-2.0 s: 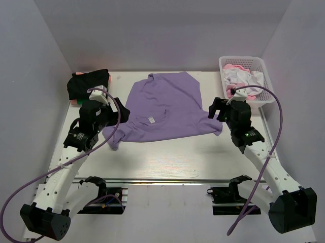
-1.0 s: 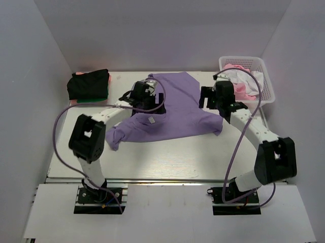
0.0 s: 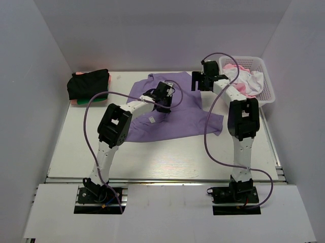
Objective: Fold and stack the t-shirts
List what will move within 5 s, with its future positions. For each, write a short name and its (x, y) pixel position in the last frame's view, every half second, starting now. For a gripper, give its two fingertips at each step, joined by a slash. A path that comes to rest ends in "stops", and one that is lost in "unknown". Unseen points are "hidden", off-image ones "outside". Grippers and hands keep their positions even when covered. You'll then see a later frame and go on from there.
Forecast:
purple t-shirt: (164, 111) (163, 110) (156, 108) (152, 109) (149, 110) (149, 104) (158, 88) (165, 89) (165, 97) (171, 121) (167, 131)
robot's left gripper: (169, 112)/(169, 112) (162, 111)/(162, 111) (145, 121)/(145, 121) (132, 119)/(132, 119) (125, 119)/(125, 119) (100, 102)/(100, 102) (75, 77)/(75, 77) (72, 66)/(72, 66) (58, 79)/(58, 79) (72, 85)/(72, 85) (113, 94)/(113, 94)
robot's right gripper: (193, 89)/(207, 89) (192, 90)/(205, 90) (187, 89)/(199, 90) (184, 86)/(192, 88) (184, 90)/(184, 90) (209, 56)/(209, 56) (256, 41)/(256, 41) (280, 42)/(280, 42) (291, 66)/(291, 66) (292, 80)/(292, 80) (236, 96)/(236, 96)

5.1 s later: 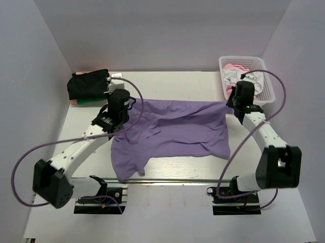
purple t-shirt: (166, 133) (164, 126) (164, 121) (164, 121) (164, 121) (164, 121) (164, 120) (163, 118) stops
robot's left gripper: (115, 95)/(115, 95) (113, 87)/(113, 87) (109, 86)/(123, 82) (120, 100)/(135, 97) (129, 129)/(143, 128) (129, 126)/(140, 126) (134, 120)/(134, 120) (141, 64)/(141, 64) (122, 66)/(136, 64) (132, 90)/(146, 90) (138, 123)/(151, 123)
robot's right gripper: (232, 99)/(232, 99) (224, 86)/(224, 86) (209, 80)/(223, 82) (203, 82)/(217, 82) (199, 108)/(212, 110) (202, 114)/(215, 116) (203, 121)/(217, 124) (206, 125)/(220, 127) (207, 125)/(221, 128) (206, 120)/(220, 123) (189, 102)/(202, 104)

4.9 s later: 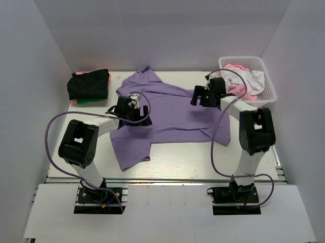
robot's left gripper: (138, 123)/(151, 123) (137, 125)/(150, 125) (136, 125)/(149, 126) (130, 130)/(144, 130) (144, 113)/(158, 114) (168, 123)/(179, 127) (171, 123)/(182, 128) (172, 126)/(182, 132) (174, 128)/(183, 135) (172, 128)/(182, 135) (151, 108)/(166, 111)
robot's right gripper: (191, 103)/(204, 104) (186, 92)/(199, 94) (187, 70)/(199, 74) (189, 69)/(203, 68) (198, 97)/(208, 87) (198, 96)/(205, 87) (199, 95)/(203, 91) (206, 84)/(206, 84) (201, 76)/(205, 74) (199, 73)/(211, 66) (198, 102)/(212, 101)

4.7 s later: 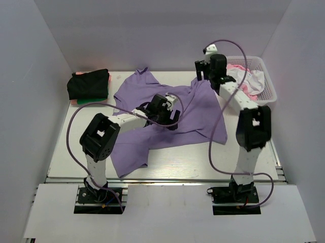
purple t-shirt: (162, 117) (162, 117) (163, 113) (162, 109) (161, 109) stops
robot's left gripper: (164, 121)/(177, 127) (141, 106)/(155, 108) (132, 96)/(146, 95) (137, 93)/(149, 94) (142, 110)/(155, 113) (143, 132)/(156, 135) (142, 132)/(155, 134) (136, 136)/(150, 138) (133, 135)/(147, 137) (132, 134)/(146, 136) (134, 132)/(148, 133)
robot's right gripper: (200, 74)/(215, 70) (197, 116)/(211, 116) (200, 110)/(214, 113) (200, 108)/(214, 108) (209, 139)/(224, 140) (208, 135)/(222, 137) (214, 133)/(214, 133) (220, 115)/(220, 115) (218, 102)/(218, 102) (212, 104)/(212, 105) (209, 105)/(217, 106)

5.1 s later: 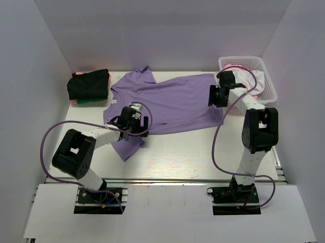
purple t-shirt: (160, 107) (160, 107) (160, 110) (160, 115) (159, 121) (158, 123) (158, 123) (161, 118) stops
robot's left gripper: (134, 132)/(148, 133) (134, 132)/(148, 133) (134, 132)/(148, 133) (131, 135)/(146, 136) (124, 150)/(139, 149) (127, 134)/(142, 132) (127, 114)/(142, 111) (133, 108)/(147, 106) (121, 113)/(137, 109) (108, 166)/(123, 156) (115, 172)/(120, 168)
robot's right gripper: (209, 105)/(217, 106) (205, 111)/(211, 112) (209, 110)/(209, 110) (218, 116)/(218, 116) (218, 154)/(232, 158) (205, 129)/(220, 132) (201, 116)/(216, 118) (204, 103)/(217, 104) (193, 99)/(207, 97) (192, 117)/(207, 117) (198, 117)/(214, 119)

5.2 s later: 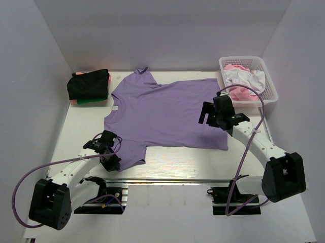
purple t-shirt: (162, 116) (162, 116) (163, 115) (164, 114) (165, 113) (166, 109) (167, 105) (167, 103) stops
robot's left gripper: (118, 168)/(118, 168) (120, 165)/(120, 165) (120, 165)/(120, 165) (122, 159)/(122, 159) (132, 138)/(132, 138) (129, 114)/(129, 114) (127, 94)/(127, 94) (121, 93)/(121, 93) (120, 92)/(120, 92) (116, 97)/(130, 92) (120, 119)/(133, 114)
robot's right gripper: (200, 119)/(216, 123) (213, 144)/(228, 150) (217, 147)/(229, 154) (221, 147)/(221, 147) (221, 143)/(221, 143) (220, 127)/(220, 127) (219, 115)/(219, 115) (221, 108)/(221, 108) (220, 107)/(220, 107) (211, 105)/(220, 107) (200, 113)/(214, 116)

